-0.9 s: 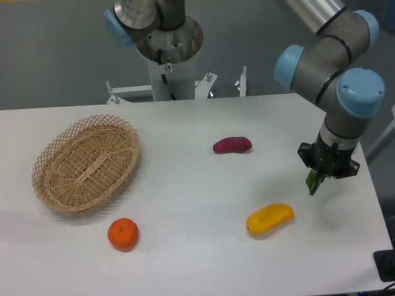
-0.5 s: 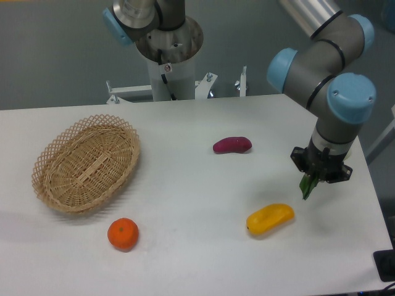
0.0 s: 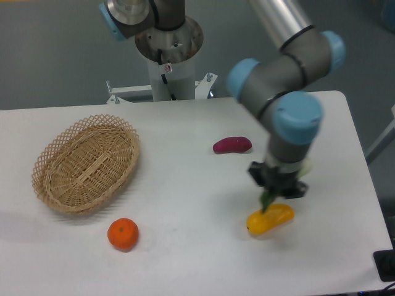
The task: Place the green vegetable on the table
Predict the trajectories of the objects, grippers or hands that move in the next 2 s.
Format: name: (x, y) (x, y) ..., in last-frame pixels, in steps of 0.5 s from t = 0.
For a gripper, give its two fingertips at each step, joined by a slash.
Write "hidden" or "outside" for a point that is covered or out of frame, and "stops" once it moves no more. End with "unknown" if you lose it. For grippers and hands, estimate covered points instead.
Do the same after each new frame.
green bok choy: (284, 183) (222, 197) (203, 215) (207, 237) (209, 247)
gripper: (277, 196)/(271, 194) (212, 209)/(207, 206) (193, 228)/(183, 222) (206, 231)/(176, 213) (234, 224)/(203, 206)

